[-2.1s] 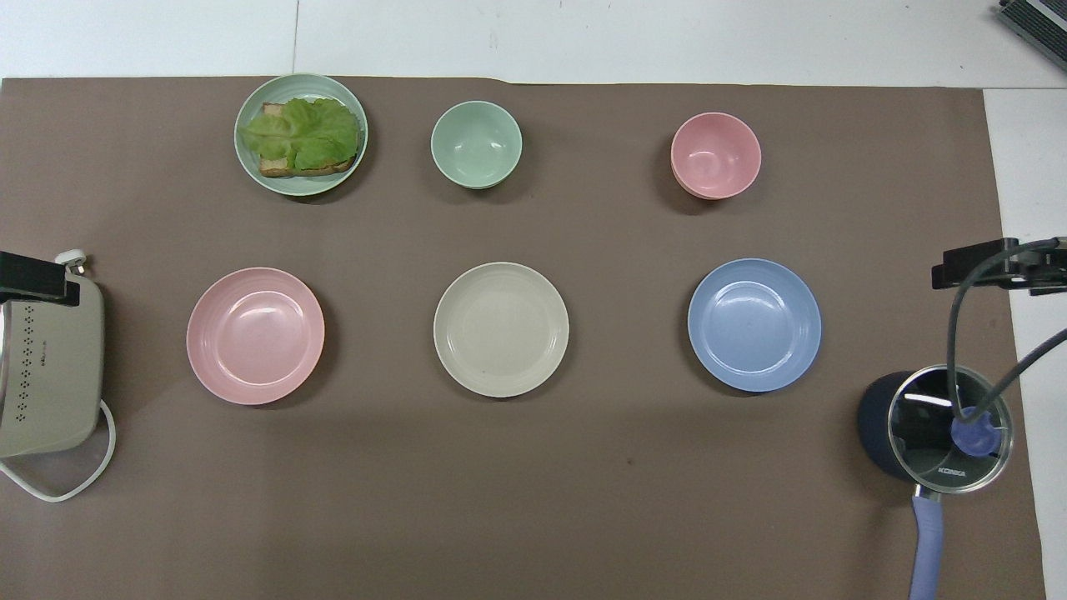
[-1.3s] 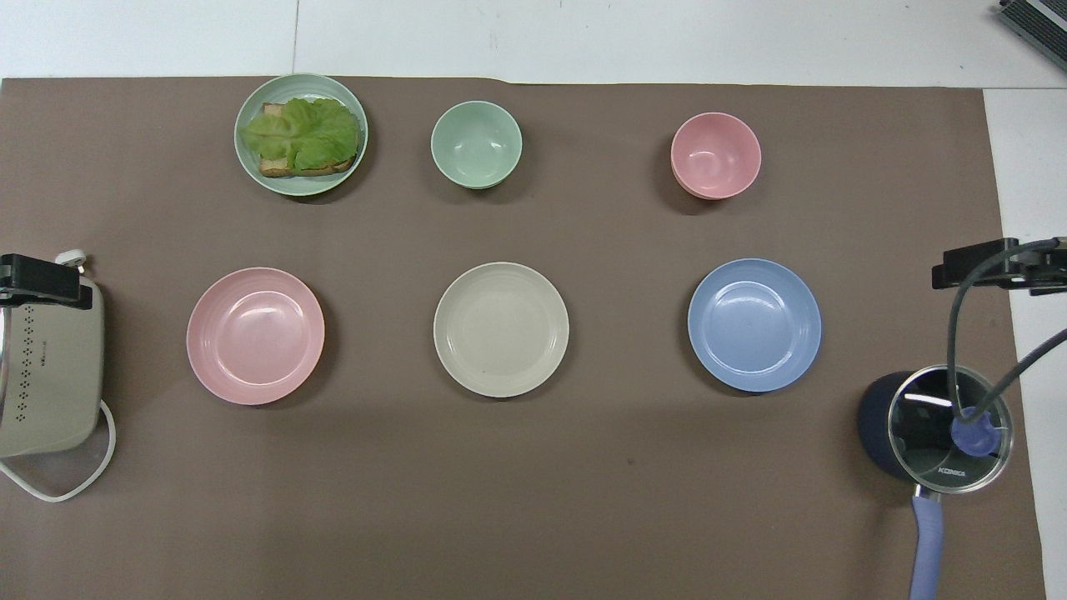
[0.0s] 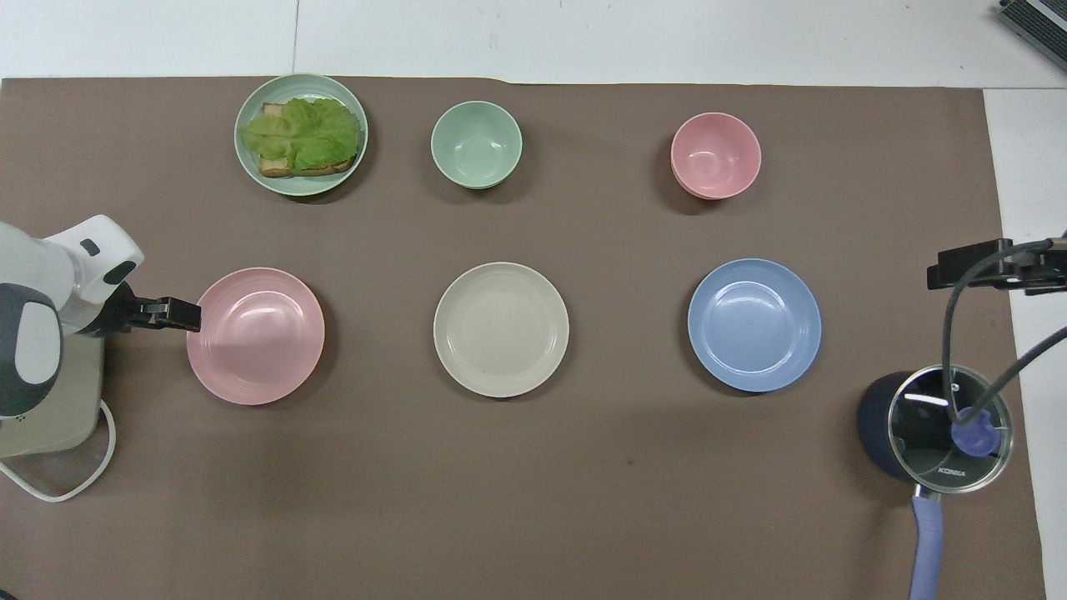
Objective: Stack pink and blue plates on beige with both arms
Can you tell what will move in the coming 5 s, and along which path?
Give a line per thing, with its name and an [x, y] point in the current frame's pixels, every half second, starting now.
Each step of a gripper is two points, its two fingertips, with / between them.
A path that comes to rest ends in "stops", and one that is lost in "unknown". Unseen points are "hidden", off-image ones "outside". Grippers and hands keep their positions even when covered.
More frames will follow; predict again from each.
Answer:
pink plate: [255, 335] [255, 335] [255, 335] [255, 335] [257, 342] [261, 341] [299, 318] [382, 299] [439, 291] [486, 297] [490, 310]
left gripper: [198, 315]/[200, 322] [213, 323]/[197, 323] [222, 333]/[193, 333] [206, 335]/[195, 335] [202, 337]/[194, 338] [195, 331]/[190, 334] [226, 309]/[226, 316] [314, 295]/[313, 301] [377, 290]/[372, 297] [434, 296]/[426, 303] [444, 308]/[435, 315]

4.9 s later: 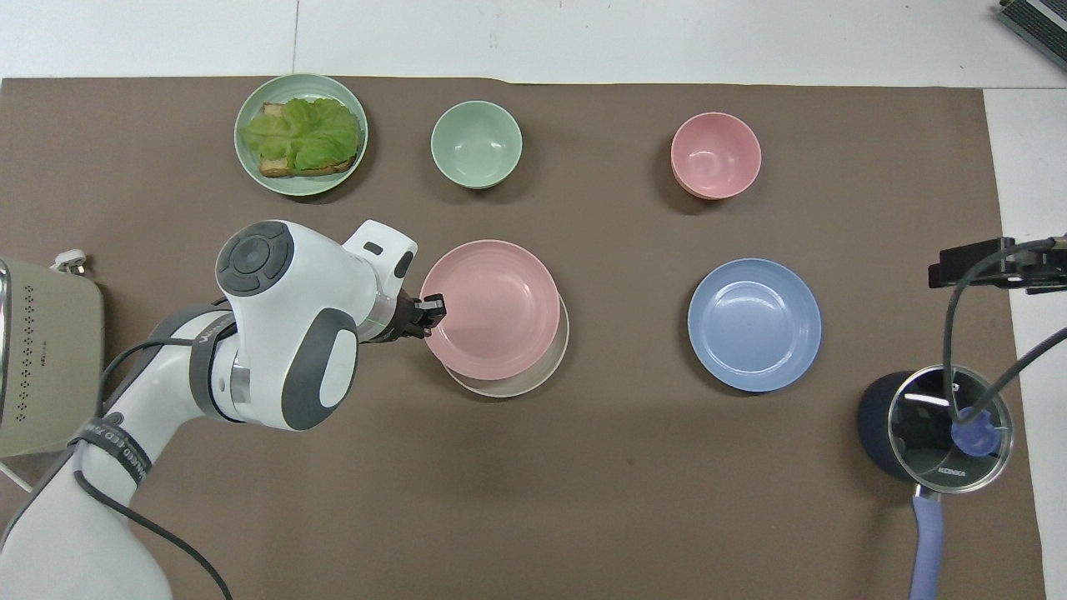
left gripper: [443, 308]/[435, 315] [445, 308]/[437, 315] [457, 310]/[442, 318] [447, 297]/[429, 308] [393, 271]/[387, 284] [286, 254]/[287, 268] [153, 242]/[161, 261] [97, 258]/[108, 276] [87, 262]/[98, 280] stops
right gripper: [940, 263]/[929, 277] [942, 263]/[930, 277] [947, 262]/[935, 276] [953, 262]/[940, 277] [955, 265]/[942, 280] [937, 269]/[925, 284] [867, 275]/[862, 288] [812, 294]/[817, 303] [804, 317]/[815, 322] [802, 320]/[814, 324] [812, 321]/[819, 325]

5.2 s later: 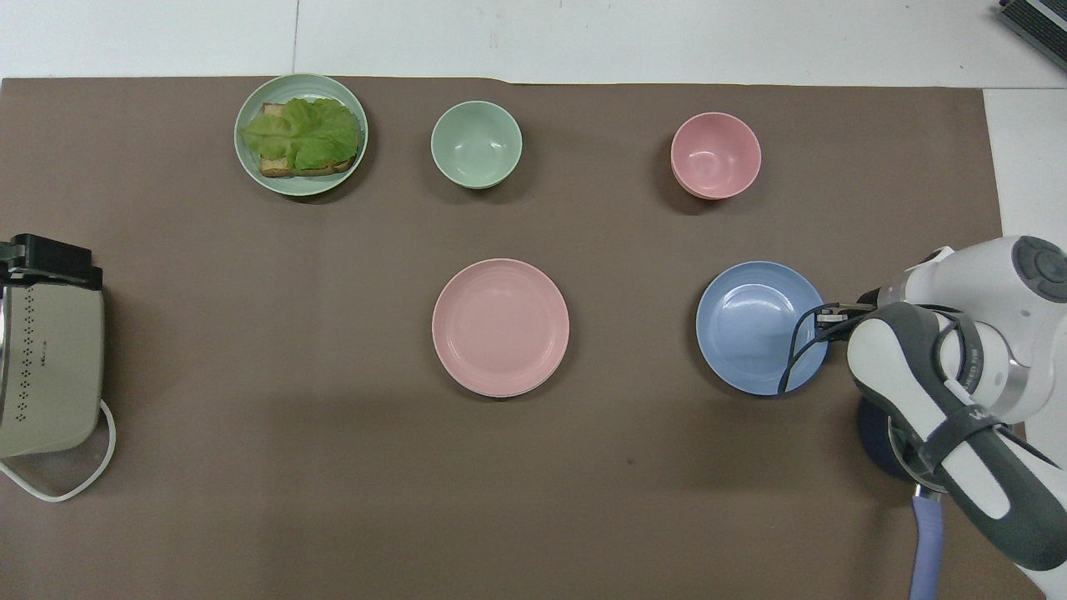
blue plate: [762, 328] [752, 305] [731, 291] [686, 293] [597, 301] [515, 314] [502, 327] stops
right gripper: [815, 322]/[820, 325] [817, 292]/[820, 297] [798, 274]/[800, 279] [749, 274]/[751, 279] [647, 287]/[652, 292] [552, 305]/[559, 308] [536, 316]/[542, 319] [534, 319]/[541, 322] [541, 313]/[551, 317] [551, 303]/[566, 309] [619, 257]/[624, 267]

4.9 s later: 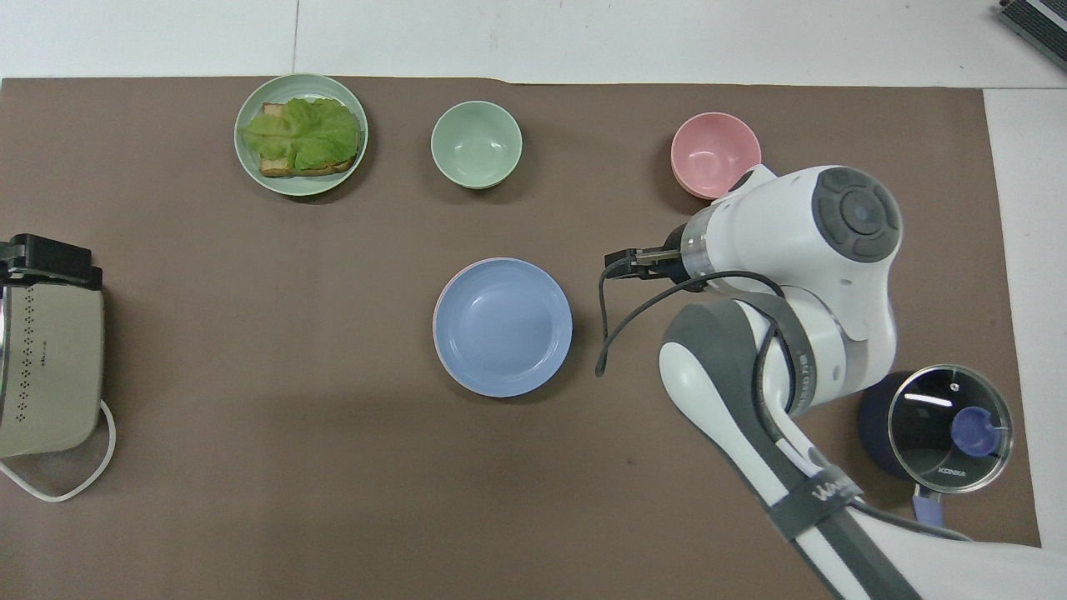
right gripper: [605, 262]/[610, 272] [692, 236]/[694, 246] [785, 216]/[783, 230] [841, 221]/[836, 236] [970, 234]/[953, 255] [981, 270]/[964, 288] [977, 277]/[962, 294] [987, 279]/[971, 297] [987, 280]/[970, 298] [979, 275]/[962, 293] [977, 272]/[960, 290]

